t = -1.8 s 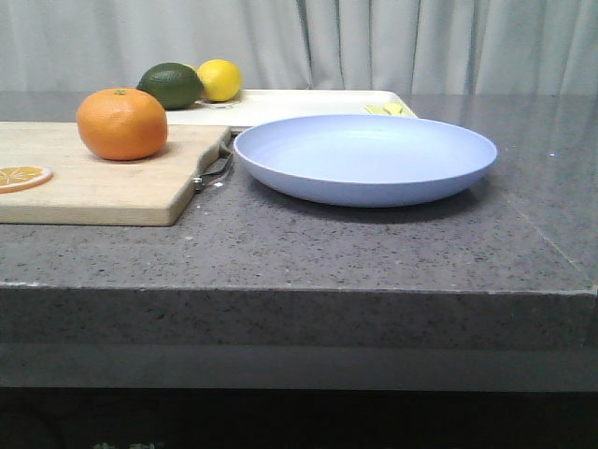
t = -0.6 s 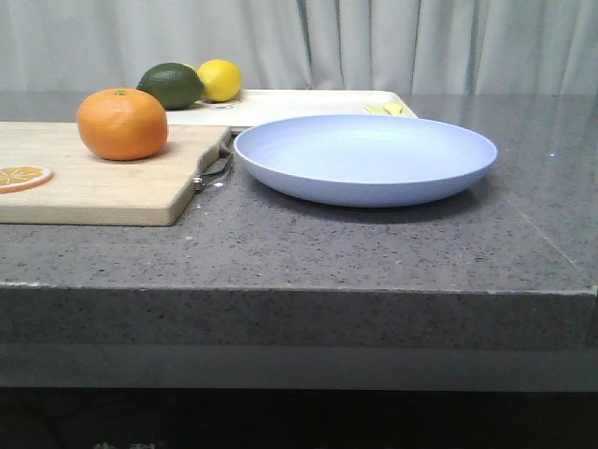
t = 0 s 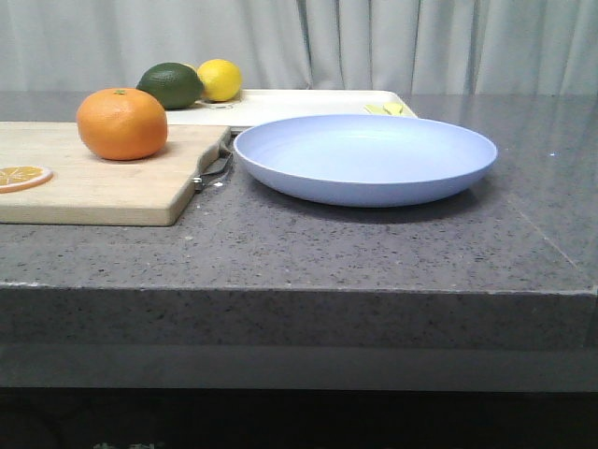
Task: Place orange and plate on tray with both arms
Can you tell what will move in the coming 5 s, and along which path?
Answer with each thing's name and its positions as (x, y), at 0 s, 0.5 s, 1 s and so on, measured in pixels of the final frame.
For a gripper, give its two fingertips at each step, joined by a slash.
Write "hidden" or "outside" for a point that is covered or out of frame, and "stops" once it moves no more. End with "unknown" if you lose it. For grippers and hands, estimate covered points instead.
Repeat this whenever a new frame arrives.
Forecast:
whole orange: (122, 123) (122, 123) (122, 123) (122, 123) (122, 123) (122, 123) (122, 123) (122, 123) (122, 123) (122, 122) (209, 125)
robot's left gripper: outside outside outside outside outside outside (17, 84)/(101, 78) (163, 151)/(232, 155) (166, 209)/(234, 216) (174, 215)/(226, 220) (256, 120)/(309, 122)

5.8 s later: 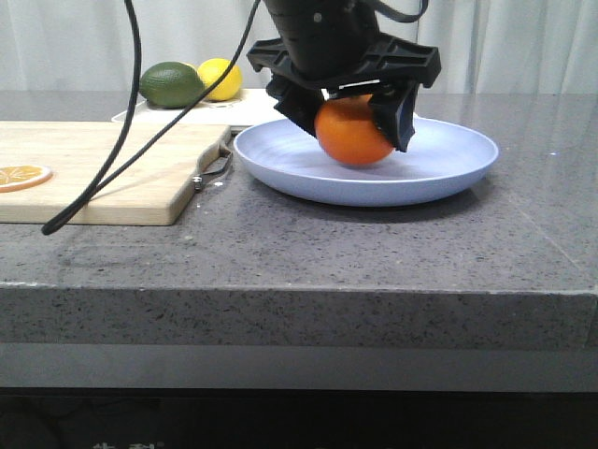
whole orange: (356, 130) (363, 135) (363, 135) (363, 135) (363, 135) (363, 135) (363, 135) (363, 135) (363, 135) (363, 135) (344, 113)
light blue plate: (365, 159) (365, 159) (365, 159) (365, 159) (365, 159) (365, 159) (365, 159) (365, 159) (365, 159) (365, 159) (347, 138)
robot's left gripper: (411, 205)/(479, 218) (404, 166)/(484, 178) (381, 104)/(385, 105) (232, 67)/(232, 67) (48, 124)/(48, 124) outside outside stops
robot's right gripper: outside outside outside outside outside outside outside outside (509, 81)/(558, 92) (457, 137)/(494, 145) (465, 140)/(472, 142)

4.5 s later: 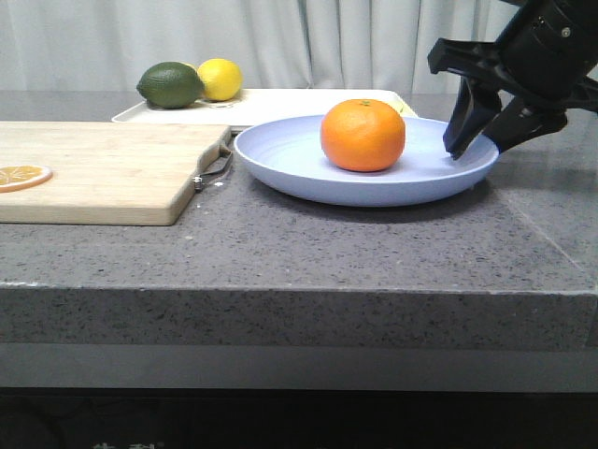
whole orange: (363, 135) (344, 113) (325, 92) (302, 72) (278, 52) (279, 58) (284, 69) (286, 79) (288, 90) stops
light blue plate: (365, 159) (347, 138) (329, 117) (303, 94) (277, 71) (275, 72) (279, 78) (279, 83) (279, 89) (280, 96) (280, 101)
robot's right gripper: (457, 137)/(494, 145) (465, 140)/(472, 141) (442, 95)/(447, 97) (397, 50)/(402, 52) (361, 48)/(364, 50) (357, 83)/(360, 85) (360, 73)/(363, 75) (360, 84)/(363, 86) (358, 83)/(364, 86) (357, 83)/(364, 87) (349, 74)/(373, 89)

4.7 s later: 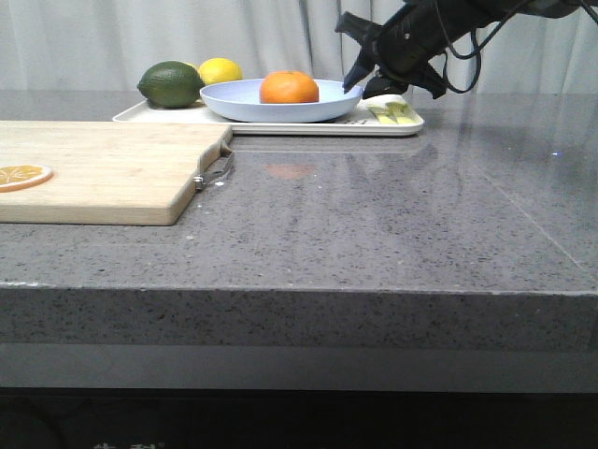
robot's right gripper: (353, 81)/(368, 91) (368, 55)/(393, 68) (439, 17)/(439, 17) outside outside outside outside stops

